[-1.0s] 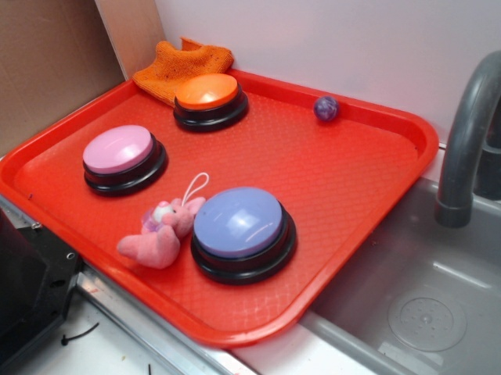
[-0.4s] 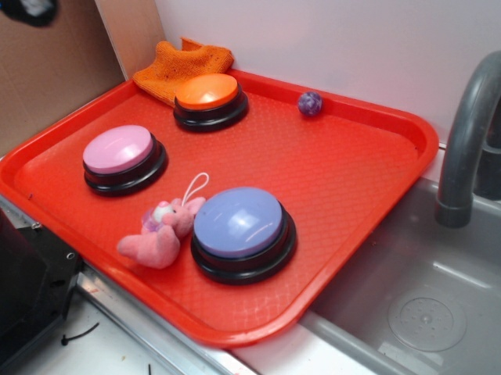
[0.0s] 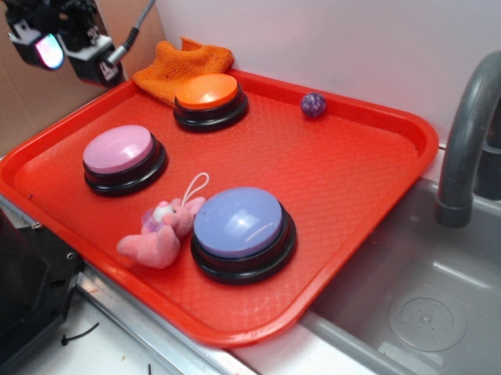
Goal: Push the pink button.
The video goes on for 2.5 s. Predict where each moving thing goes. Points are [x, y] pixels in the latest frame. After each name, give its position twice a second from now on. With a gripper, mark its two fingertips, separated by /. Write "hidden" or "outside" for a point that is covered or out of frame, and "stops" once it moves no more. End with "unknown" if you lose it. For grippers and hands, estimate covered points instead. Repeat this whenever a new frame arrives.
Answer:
robot's right gripper: [64, 67]/[112, 79] [97, 115]/[143, 132] [116, 133]/[159, 151] [109, 129]/[150, 148] [101, 94]/[142, 114] [99, 77]/[141, 96]

